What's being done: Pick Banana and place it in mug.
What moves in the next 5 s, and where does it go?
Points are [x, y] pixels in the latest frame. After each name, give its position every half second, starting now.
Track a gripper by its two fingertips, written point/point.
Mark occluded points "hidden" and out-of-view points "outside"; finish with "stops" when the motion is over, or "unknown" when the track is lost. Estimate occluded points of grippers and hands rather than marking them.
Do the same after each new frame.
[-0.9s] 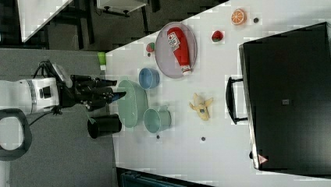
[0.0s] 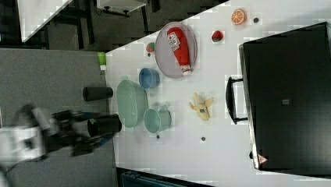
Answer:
yellow peeled toy banana: [202, 107] [202, 107] [202, 107] [202, 107] [202, 107] [194, 111] [186, 114] [178, 117] [133, 106] [135, 112] [137, 118]
black robot gripper: [100, 115]/[112, 135] [132, 112]/[144, 126] [165, 109]/[175, 117] [198, 106]/[206, 108] [199, 107]/[205, 108] [192, 110]/[198, 112] [186, 113]/[190, 115] [179, 117]/[182, 119] [136, 105]/[139, 107] [137, 111]/[140, 113] [138, 117]/[141, 119]

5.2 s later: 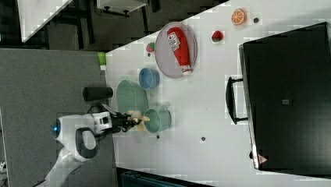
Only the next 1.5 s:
yellow peeled toy banana: [138, 120] [149, 121] [156, 121] [156, 121]
black robot gripper: [139, 120]/[141, 121] [140, 116]/[147, 123] [127, 110]/[138, 124] [95, 104]/[105, 122]

